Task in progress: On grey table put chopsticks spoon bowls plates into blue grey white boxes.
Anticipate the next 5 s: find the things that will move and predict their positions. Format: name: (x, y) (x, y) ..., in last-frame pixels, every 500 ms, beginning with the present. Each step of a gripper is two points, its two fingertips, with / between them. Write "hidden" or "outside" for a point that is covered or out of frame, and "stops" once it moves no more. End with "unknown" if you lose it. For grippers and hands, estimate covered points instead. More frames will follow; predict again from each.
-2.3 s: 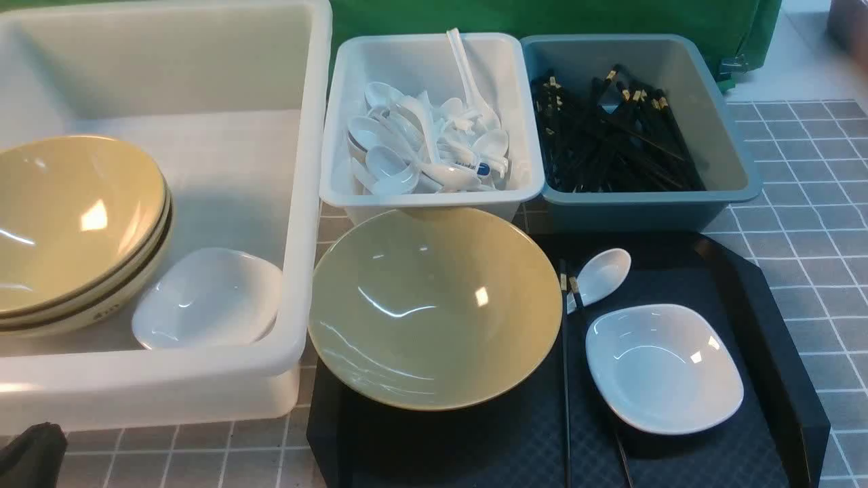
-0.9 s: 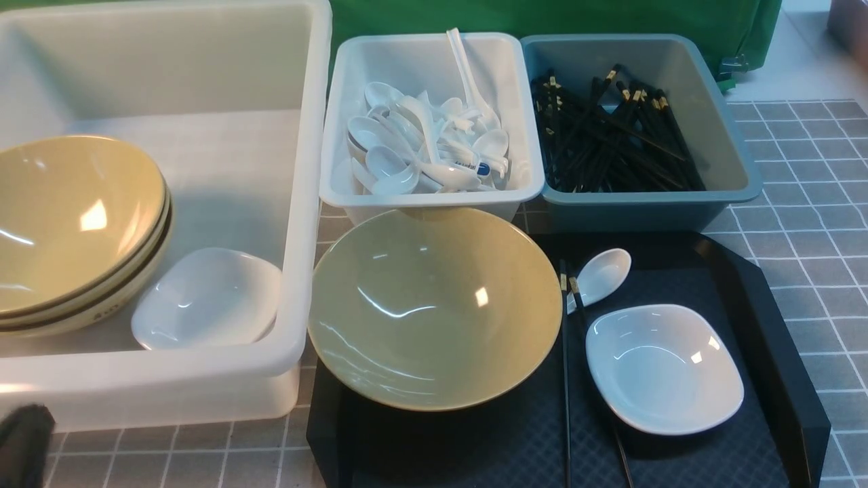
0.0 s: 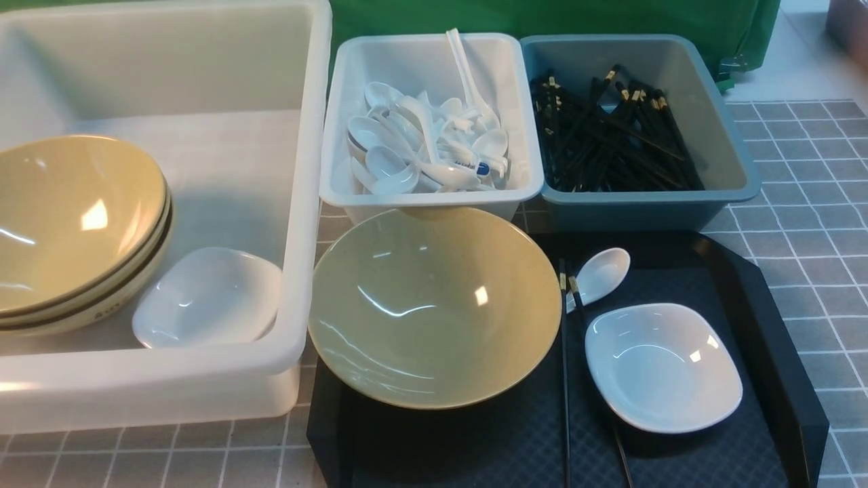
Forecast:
large beige bowl: (435, 308) (435, 308) (435, 308) (448, 329) (467, 343) (467, 343) (490, 355) (500, 264) (90, 123) (57, 199) (39, 214)
robot's left gripper: outside (7, 138)/(7, 138) (435, 254)/(435, 254) (510, 379)/(510, 379) (449, 283)/(463, 294) (395, 226)/(438, 256) (410, 283)/(422, 292) (417, 148)/(418, 149) outside outside outside
robot's right gripper: outside outside (829, 396)/(833, 393) (827, 397)/(831, 395) (826, 391)/(830, 388) (823, 388)/(828, 385) (822, 385)/(827, 382) (822, 383)/(827, 380) (821, 383)/(826, 380) (817, 383)/(822, 380) (754, 417)/(791, 398)

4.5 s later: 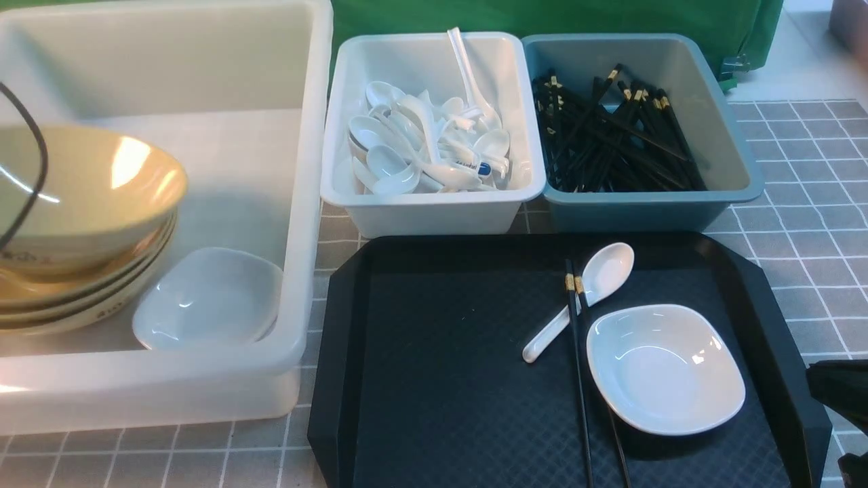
large beige bowl: (57, 199) (39, 214) stops
small white dish: (665, 369) (665, 369) (665, 369) (652, 282) (482, 291) (312, 300) (210, 305) stops
white soup spoon: (582, 298) (582, 298) (582, 298) (582, 298) (582, 298) (582, 298) (582, 298) (582, 298) (579, 288) (564, 281) (563, 279)
black chopstick with gold band: (579, 381) (579, 381) (579, 381) (562, 380) (562, 380) (562, 380) (562, 380) (562, 380) (560, 374) (597, 340) (620, 70)
black chopstick with gold band: (602, 382) (602, 382) (602, 382) (567, 381) (567, 381) (567, 381) (567, 381) (567, 381) (567, 374) (603, 339) (624, 73)
robot's right gripper: (817, 383)/(822, 380) (754, 417)/(791, 398) (678, 369)/(722, 352) (688, 244)/(694, 240) (269, 143)/(275, 136) (230, 227)/(258, 196) (631, 6)/outside (590, 339)/(641, 333) (531, 356)/(563, 349) (569, 352)/(583, 346) outside

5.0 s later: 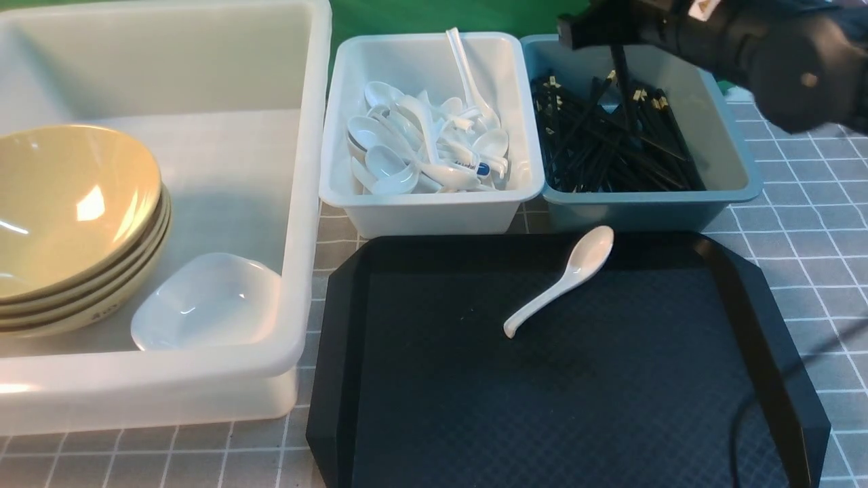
white soup spoon: (563, 279) (563, 279) (563, 279) (506, 160) (456, 71) (439, 101) (422, 130) stops
black chopstick with gold band: (620, 70) (637, 92) stops
black chopstick with gold band: (624, 73) (617, 119) stops
robot's right gripper: outside (590, 151)/(628, 144) (577, 256)/(611, 257) (583, 263)/(588, 263) outside (505, 53)/(510, 49) (669, 170)/(672, 166) (768, 322)/(771, 318) outside outside outside

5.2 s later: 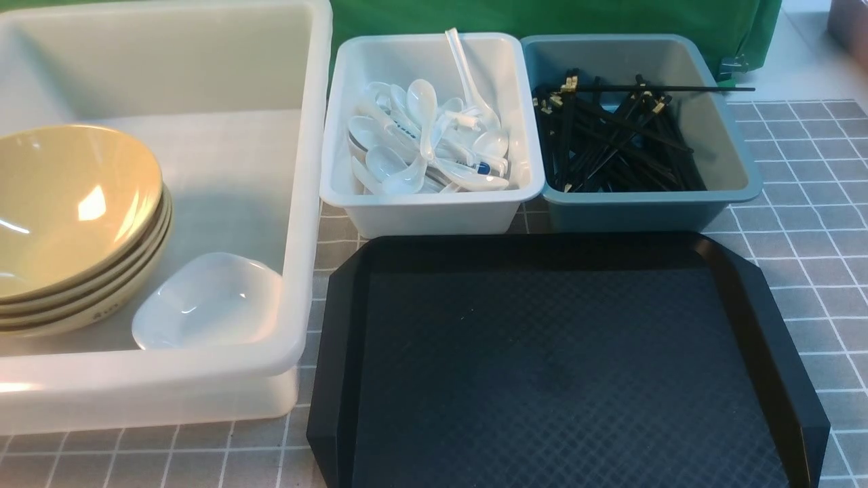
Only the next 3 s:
robot's left gripper: outside outside (26, 406)/(26, 406) (61, 438)/(61, 438) stops

